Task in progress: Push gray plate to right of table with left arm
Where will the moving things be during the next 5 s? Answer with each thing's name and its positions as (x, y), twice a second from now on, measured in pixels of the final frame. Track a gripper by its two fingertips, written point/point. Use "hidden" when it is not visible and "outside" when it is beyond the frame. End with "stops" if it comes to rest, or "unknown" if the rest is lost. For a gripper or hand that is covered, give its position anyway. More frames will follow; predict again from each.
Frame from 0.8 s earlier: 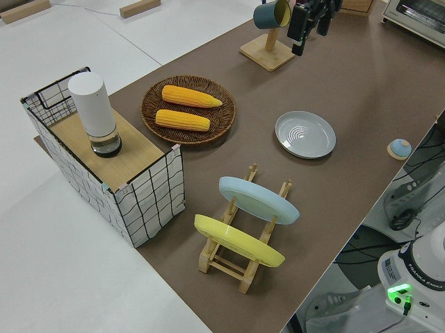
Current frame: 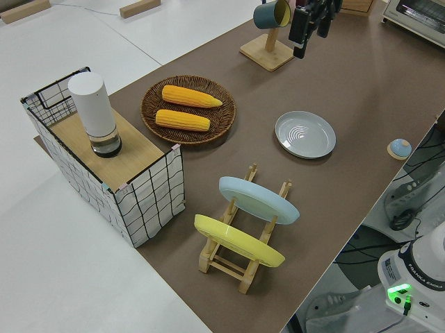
gray plate: (305, 135) (305, 135) (305, 135) (305, 135) (305, 135) (305, 135) (305, 135) (305, 135) (305, 135) (321, 117) (339, 100)
black robot gripper: (298, 57)/(322, 36) (297, 79)/(318, 58) (296, 101)/(315, 80) (296, 123)/(313, 102) (297, 145)/(311, 125) (293, 154)/(306, 133) (288, 161)/(301, 139) (290, 157)/(298, 144) (291, 153)/(294, 148) (310, 135)/(313, 132) (330, 117)/(332, 113)

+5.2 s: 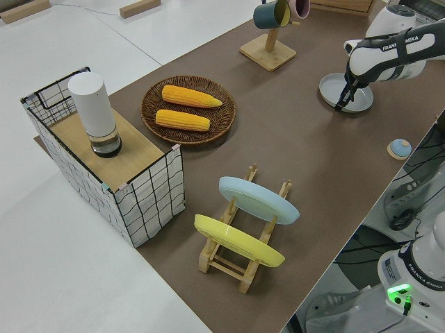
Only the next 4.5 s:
gray plate: (346, 93) (361, 80) (375, 67) stops
black robot gripper: (337, 109)/(340, 105) (353, 95)/(356, 92) (369, 82)/(371, 78) (367, 81)/(374, 71) (364, 79)/(374, 65) (354, 75)/(366, 59) (344, 73)/(357, 57) (327, 70)/(341, 54) (310, 63)/(326, 47) (299, 51)/(317, 33)

